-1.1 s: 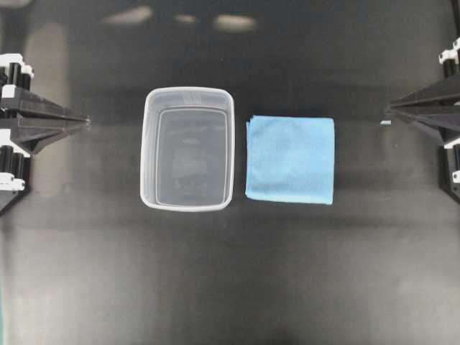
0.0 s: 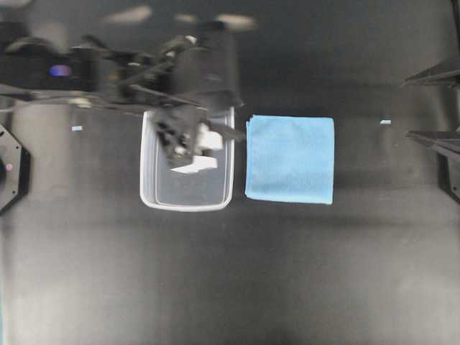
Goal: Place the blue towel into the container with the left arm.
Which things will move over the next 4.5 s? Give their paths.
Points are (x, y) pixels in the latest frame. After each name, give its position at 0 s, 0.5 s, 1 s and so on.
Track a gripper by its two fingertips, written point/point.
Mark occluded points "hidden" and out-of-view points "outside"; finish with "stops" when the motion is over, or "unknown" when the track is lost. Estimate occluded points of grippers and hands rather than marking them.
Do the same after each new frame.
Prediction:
blue folded towel: (290, 160) (290, 160) (290, 160) (295, 161) (296, 130) (263, 136) (230, 142) (197, 148) (192, 153) (189, 155)
left gripper: (242, 103)/(244, 137) (261, 118)/(259, 156) (278, 134)/(274, 175) (278, 154)/(276, 162) (263, 122)/(261, 130) (237, 119)/(234, 139) (211, 115)/(206, 147) (185, 111)/(179, 155) (142, 96)/(138, 148) (116, 87)/(113, 143)

